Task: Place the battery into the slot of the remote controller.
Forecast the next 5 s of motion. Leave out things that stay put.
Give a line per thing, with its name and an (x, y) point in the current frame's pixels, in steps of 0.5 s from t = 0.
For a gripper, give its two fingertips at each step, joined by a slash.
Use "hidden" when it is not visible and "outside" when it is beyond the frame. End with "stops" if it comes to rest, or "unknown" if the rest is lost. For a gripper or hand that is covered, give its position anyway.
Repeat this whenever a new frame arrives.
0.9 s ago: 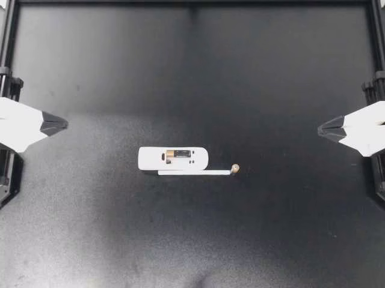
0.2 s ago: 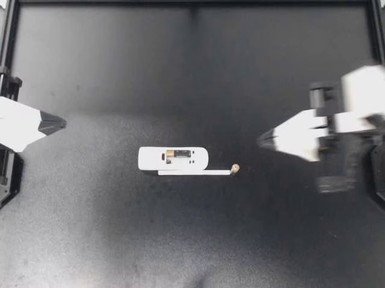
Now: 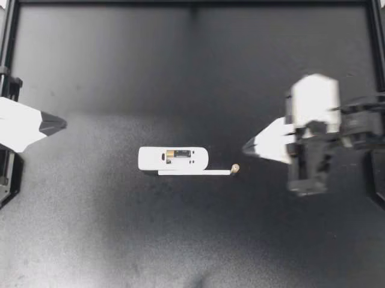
black and copper battery: (235, 169) (235, 169) (235, 169) (235, 169) (235, 169) (234, 169) (217, 164) (199, 160) (190, 159) (187, 160) (184, 160)
left gripper: (66, 122)/(66, 126) (69, 125)/(69, 128) (72, 127)/(72, 130) (73, 127)/(73, 131) (73, 127)/(73, 131) (74, 128)/(74, 132) (112, 136)/(112, 139) (141, 145)/(141, 148) (148, 150)/(148, 153) (150, 152)/(150, 155) (152, 153)/(152, 156)
right gripper: (243, 148)/(243, 152) (232, 159)/(232, 163) (230, 160)/(231, 175) (231, 161)/(233, 177) (231, 164)/(232, 176) (231, 166)/(232, 173) (217, 158)/(218, 167) (202, 153)/(203, 162) (195, 152)/(196, 162) (191, 153)/(192, 162) (188, 153)/(188, 163)

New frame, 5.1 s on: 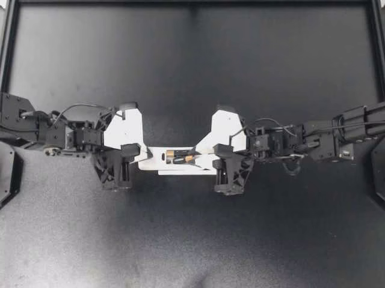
left gripper: (152, 154)/(152, 157) (152, 154)/(152, 157) (152, 154)/(152, 157) (152, 154)/(152, 157) (152, 154)/(152, 157) (152, 154)/(152, 157) (153, 154)/(153, 157) (159, 154)/(159, 157) (186, 153)/(186, 156) (184, 149)/(184, 152) (183, 145)/(183, 148)
right gripper: (187, 154)/(187, 163) (185, 155)/(185, 163) (185, 156)/(185, 163) (190, 156)/(190, 162) (196, 157)/(196, 160) (195, 157)/(195, 160) (193, 158)/(194, 161) (195, 157)/(196, 160) (208, 150)/(209, 153) (206, 149)/(206, 152) (203, 148)/(204, 151)

